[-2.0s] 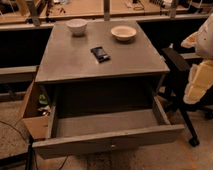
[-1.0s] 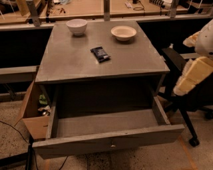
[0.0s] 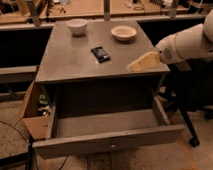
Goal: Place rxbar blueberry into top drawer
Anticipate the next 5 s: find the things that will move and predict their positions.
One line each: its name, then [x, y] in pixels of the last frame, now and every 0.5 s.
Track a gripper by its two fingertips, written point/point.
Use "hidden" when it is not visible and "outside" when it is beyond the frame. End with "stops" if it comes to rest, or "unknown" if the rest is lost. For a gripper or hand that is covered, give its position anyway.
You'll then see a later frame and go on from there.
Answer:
robot gripper: [128, 68]/[156, 48] [121, 60]/[147, 42] [113, 52]/[138, 36] [107, 52]/[129, 38] [101, 51]/[120, 41] [97, 51]/[113, 44] [92, 54]/[107, 49] [90, 57]/[106, 51] [92, 56]/[105, 52] [95, 56]/[104, 52] [97, 57]/[106, 53]

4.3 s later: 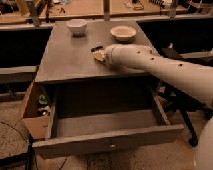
dark blue snack bar: [101, 53] [101, 55] [102, 56] [103, 56] [103, 56] [101, 61] [99, 70] [101, 85] [103, 103] [105, 115] [103, 118]
robot gripper: [94, 55]/[103, 52] [96, 57]/[105, 52] [99, 58]/[108, 53] [101, 58]/[109, 53] [101, 58]/[110, 52] [98, 63]/[107, 57] [96, 72]/[106, 67] [97, 87]/[109, 82] [99, 104]/[111, 100] [101, 116]/[112, 112] [99, 119]/[110, 115]

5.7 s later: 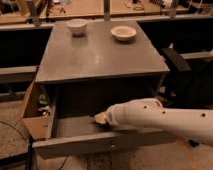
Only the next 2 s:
dark blue snack bar: [100, 119] [102, 122] stops
robot gripper: [95, 118]/[106, 114] [90, 114]/[106, 109] [97, 105]/[114, 99] [111, 92]/[126, 85] [128, 76]/[142, 69]

